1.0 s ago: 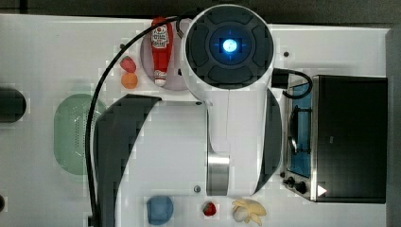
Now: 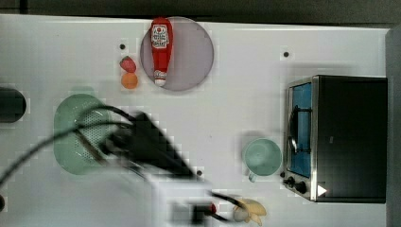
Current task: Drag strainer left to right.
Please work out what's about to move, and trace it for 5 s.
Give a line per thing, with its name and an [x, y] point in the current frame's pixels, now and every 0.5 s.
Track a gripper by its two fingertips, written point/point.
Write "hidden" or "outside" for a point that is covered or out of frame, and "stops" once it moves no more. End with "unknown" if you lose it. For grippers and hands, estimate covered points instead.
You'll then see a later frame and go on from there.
green oval strainer: [83, 134] [83, 134] [83, 134] [83, 134] [84, 135] [88, 133] [95, 131] [113, 133] [132, 130] [152, 130] [179, 138]
gripper: [165, 182]/[132, 142] [77, 174]/[58, 142] [73, 169]/[65, 138] [93, 147]/[90, 121] [108, 147]/[107, 122] [110, 143]/[110, 117] [116, 141]/[118, 117] [136, 145]/[137, 120] [152, 137]/[153, 111] [172, 137]/[173, 111] [193, 149]/[192, 125]

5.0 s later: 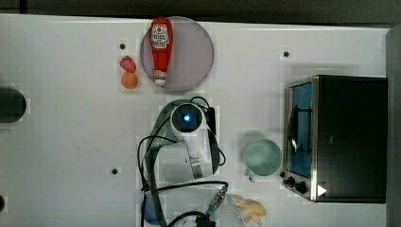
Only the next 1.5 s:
green oval strainer: [181, 139] [196, 137] [212, 136] [221, 139]
gripper: [194, 150]/[193, 125] [212, 145]/[211, 120] [229, 144]/[229, 119] [237, 146]/[236, 122]

